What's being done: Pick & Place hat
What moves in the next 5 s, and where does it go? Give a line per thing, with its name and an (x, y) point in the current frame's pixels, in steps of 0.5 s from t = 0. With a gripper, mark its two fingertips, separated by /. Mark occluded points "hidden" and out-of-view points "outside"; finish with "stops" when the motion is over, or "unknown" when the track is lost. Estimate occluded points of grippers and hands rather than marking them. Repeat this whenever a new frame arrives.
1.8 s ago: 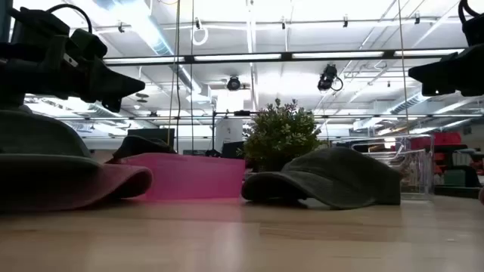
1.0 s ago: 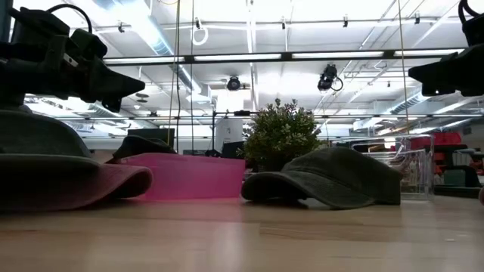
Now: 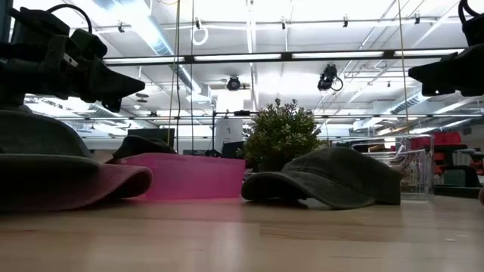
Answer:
robot's left gripper: (144, 86)/(144, 85) (144, 86)/(144, 85) (144, 86)/(144, 85) (145, 86)/(144, 86) (144, 87)/(144, 87) (150, 75)/(150, 74) (143, 3)/(143, 3) outside outside outside outside
robot's right gripper: (408, 75)/(408, 76) (408, 76)/(408, 76) (408, 75)/(408, 76) (408, 75)/(408, 75) (406, 62)/(406, 63) (406, 57)/(405, 58) outside outside outside/(480, 18) outside outside

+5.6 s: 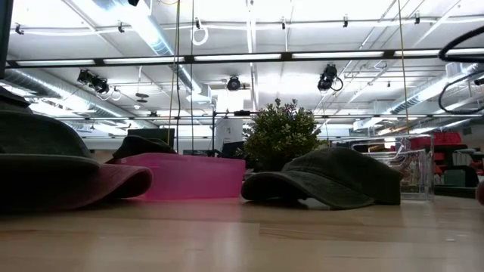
rust-red baseball cap: (481, 193) hidden (442, 11) hidden hidden hidden hidden hidden (259, 2) (265, 2) (270, 2)

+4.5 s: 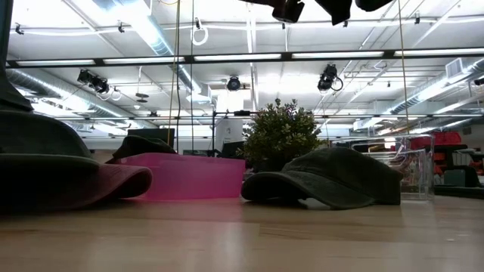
rust-red baseball cap: (265, 2) (270, 2) (273, 3) (265, 12) (250, 10) (223, 24) (197, 74) (173, 119) (171, 127) (177, 138) (173, 138)
robot's left gripper: outside outside outside outside outside outside (161, 37)/(162, 36) (158, 71)/(158, 71) (171, 78)/(171, 78) (180, 94)/(181, 94) (177, 95)/(177, 95)
robot's right gripper: outside outside outside outside outside outside outside outside/(276, 11) outside/(276, 12) outside/(276, 17) outside/(276, 17)

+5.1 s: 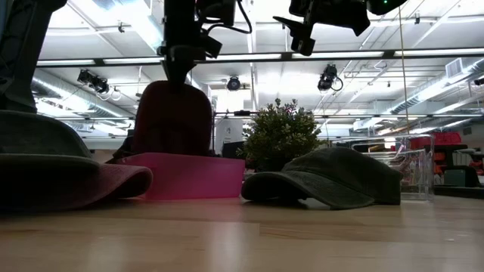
rust-red baseball cap: (172, 138) (175, 141) (181, 148) (192, 154) (202, 160) (204, 166) (202, 172) stops
pink translucent plastic bin: (184, 177) (184, 177) (185, 177) (190, 177) (195, 177) stops
robot's left gripper: (174, 95)/(174, 95) (180, 102)/(180, 102) (185, 111)/(185, 112) (193, 125)/(194, 126) (202, 132)/(206, 135) (216, 139)/(228, 140) (209, 130)/(220, 134) (178, 101)/(192, 105) (177, 110)/(188, 118) (172, 117)/(182, 125) (157, 133)/(169, 139)

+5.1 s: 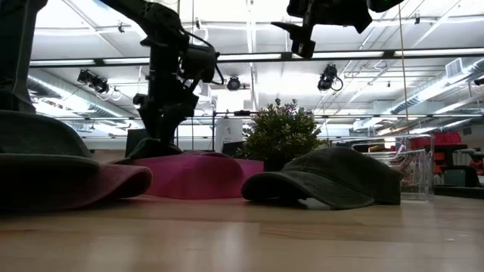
dark green baseball cap: (151, 160) (151, 159) (152, 154) (160, 112) (170, 60) (192, 6) hidden hidden hidden hidden hidden
robot's left gripper: (154, 139)/(165, 146) (157, 135)/(165, 143) (159, 133)/(159, 134) (153, 81)/(153, 81) (173, 11)/(173, 11) outside outside outside outside outside outside
robot's right gripper: outside/(274, 23) outside/(273, 25) outside/(273, 25) outside/(273, 25) outside/(269, 18) outside/(271, 23) outside outside outside outside outside

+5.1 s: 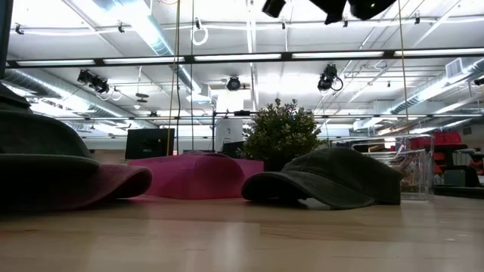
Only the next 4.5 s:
dark green baseball cap: hidden (259, 3) (335, 30) (380, 79) (389, 104) (392, 122) (393, 136) (390, 144) (379, 147) (391, 158)
clear plastic bin: (386, 168) (386, 168) (386, 168) (386, 168) (386, 168) (386, 168) (386, 168) (389, 168) (383, 168) (410, 168)
robot's right gripper: outside outside outside (399, 38)/(400, 38) (401, 75)/(401, 75) (400, 93)/(400, 93) (398, 107)/(398, 107) (392, 118)/(392, 118) (377, 120)/(377, 120) (393, 145)/(393, 145)

